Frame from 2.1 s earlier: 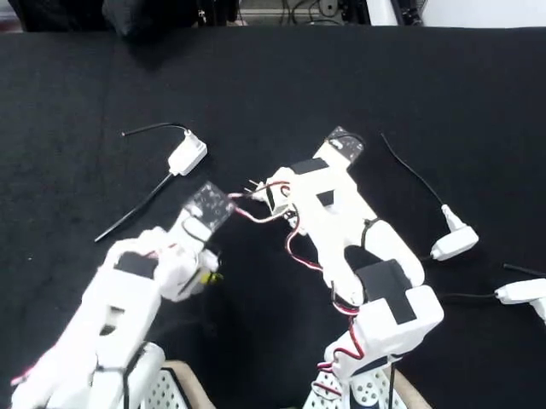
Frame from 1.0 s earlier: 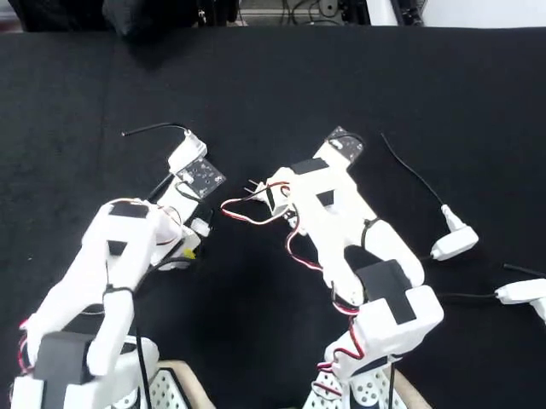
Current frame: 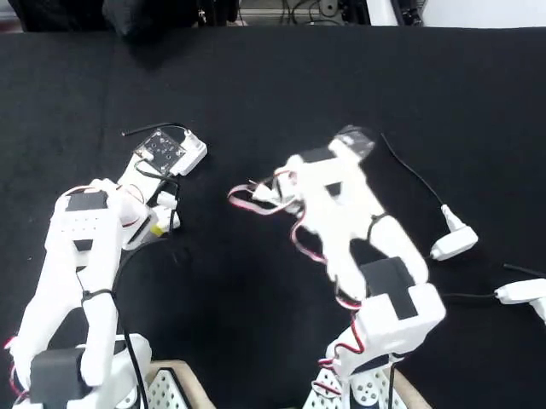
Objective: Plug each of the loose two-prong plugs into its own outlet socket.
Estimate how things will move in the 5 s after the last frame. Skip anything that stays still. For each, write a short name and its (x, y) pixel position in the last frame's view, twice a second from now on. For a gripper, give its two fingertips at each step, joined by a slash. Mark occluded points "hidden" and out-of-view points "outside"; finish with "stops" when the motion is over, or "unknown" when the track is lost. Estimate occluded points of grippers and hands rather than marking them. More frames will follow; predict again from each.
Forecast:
white two-prong plug with black cord: (266, 194) (266, 194) (266, 194) (266, 192) (265, 191) (261, 195) (256, 199) (262, 208) (278, 230) stops
left gripper: (156, 231)/(143, 213) (149, 236)/(128, 223) (150, 264)/(129, 252) (148, 269)/(129, 259) stops
right gripper: (283, 209)/(294, 193) (286, 199)/(298, 181) (275, 202)/(284, 186) (273, 201)/(279, 187) (272, 200)/(278, 187) (269, 201)/(272, 189) (264, 204)/(265, 191) (269, 204)/(260, 200) (280, 221)/(269, 226) (280, 223)/(269, 228) (281, 225)/(271, 231)

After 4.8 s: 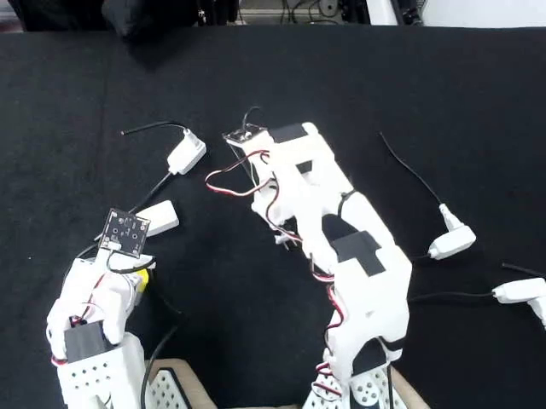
white two-prong plug with black cord: (280, 233) (282, 234) (282, 243) (286, 241) (288, 242) (286, 244) (276, 250) (270, 255) (270, 256) (270, 258) (267, 261)
right gripper: (281, 224)/(270, 230) (282, 226)/(272, 233) (281, 233)/(270, 240) (284, 231)/(274, 238) (286, 231)/(276, 239) (284, 234)/(274, 242) (275, 240)/(265, 247) (269, 244)/(259, 252) (269, 246)/(258, 254) (272, 244)/(257, 253) (271, 248)/(255, 258)

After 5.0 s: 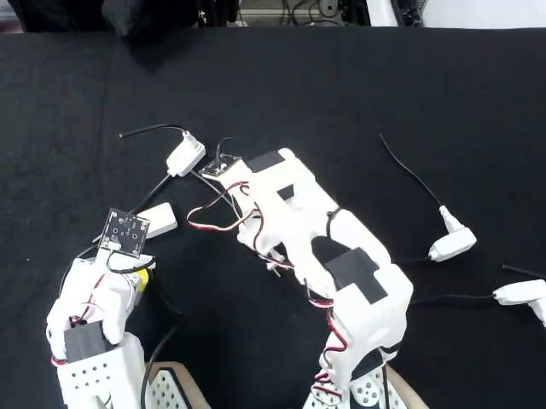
white two-prong plug with black cord: (267, 261) (268, 263) (270, 266) (274, 263) (276, 260) (278, 258) (280, 258) (276, 262) (276, 266) (279, 265) (281, 264)
right gripper: (271, 248)/(255, 258) (271, 253)/(256, 263) (274, 256)/(260, 268) (278, 255)/(265, 267) (279, 252)/(267, 264) (280, 251)/(269, 262) (281, 251)/(270, 262) (278, 255)/(268, 266) stops

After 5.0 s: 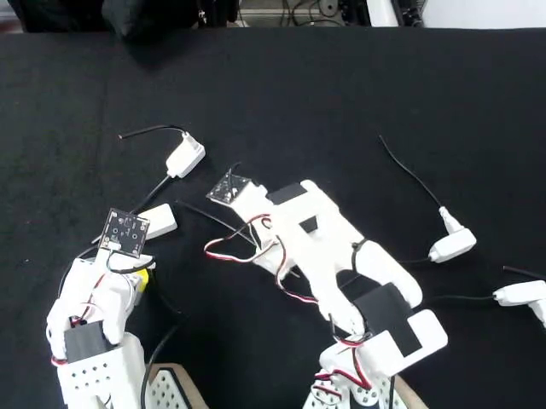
white two-prong plug with black cord: (281, 264) (283, 267) (285, 269) (287, 272) (287, 270) (264, 241) (221, 191) (217, 169) (218, 213) (229, 238) (215, 232)
left gripper: (146, 269)/(129, 261) (146, 269)/(129, 261) (146, 269)/(129, 261) (146, 269)/(129, 261) (146, 269)/(129, 261) (154, 270)/(133, 259) (172, 268)/(143, 254) (212, 228)/(169, 216) (214, 226)/(168, 216) (215, 213)/(162, 209) (193, 219)/(143, 217)
right gripper: (282, 256)/(271, 268) (284, 259)/(274, 270) (286, 261)/(276, 272) (288, 264)/(278, 274) (288, 261)/(277, 272) (266, 234)/(254, 244) (225, 187)/(210, 196) (224, 168)/(203, 169) (225, 211)/(203, 212) (222, 221)/(209, 231) (214, 220)/(200, 228)

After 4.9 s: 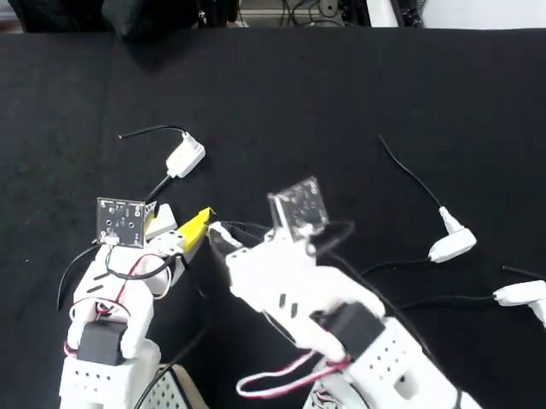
white outlet socket with black cord: (155, 222) (154, 222) (154, 222) (150, 216) (150, 213) (150, 212) (150, 212) (150, 214) (152, 217) (161, 220) (172, 216)
white two-prong plug with black cord: (224, 235) (191, 222) (157, 208) (151, 196) (152, 192) (153, 193) (153, 195) (153, 197) (154, 201) (164, 202) (176, 199)
left gripper: (210, 209)/(156, 207) (146, 246)/(107, 244) (83, 283)/(58, 281) (67, 291)/(49, 288) (66, 291)/(49, 289) (66, 291)/(49, 289) (66, 291)/(49, 289) (66, 291)/(49, 289) (66, 291)/(49, 289) (73, 290)/(56, 287) (89, 286)/(73, 283)
right gripper: (222, 222)/(208, 231) (192, 212)/(178, 221) (163, 202)/(148, 211) (158, 191)/(143, 199) (159, 186)/(145, 195) (159, 187)/(145, 196) (159, 189)/(145, 198) (159, 191)/(145, 200) (160, 195)/(147, 203) (170, 195)/(155, 204) (206, 198)/(190, 207)

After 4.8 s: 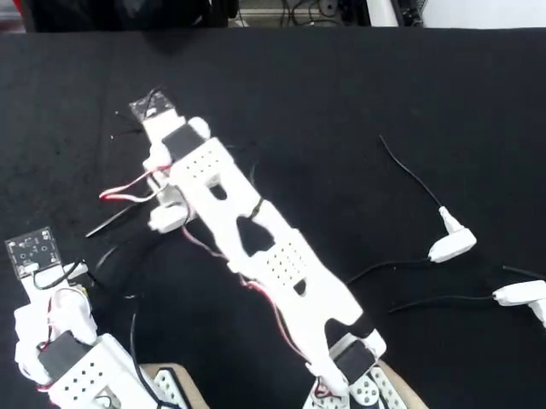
white two-prong plug with black cord: (174, 199) (179, 199) (183, 199) stops
left gripper: (82, 287)/(66, 284) (99, 284)/(83, 281) (117, 282)/(100, 278) (131, 279)/(114, 276) stops
right gripper: (181, 192)/(165, 201) (243, 208)/(228, 215) (306, 225)/(291, 229) (357, 242)/(343, 244) (362, 262)/(349, 262) (365, 273)/(352, 273) stops

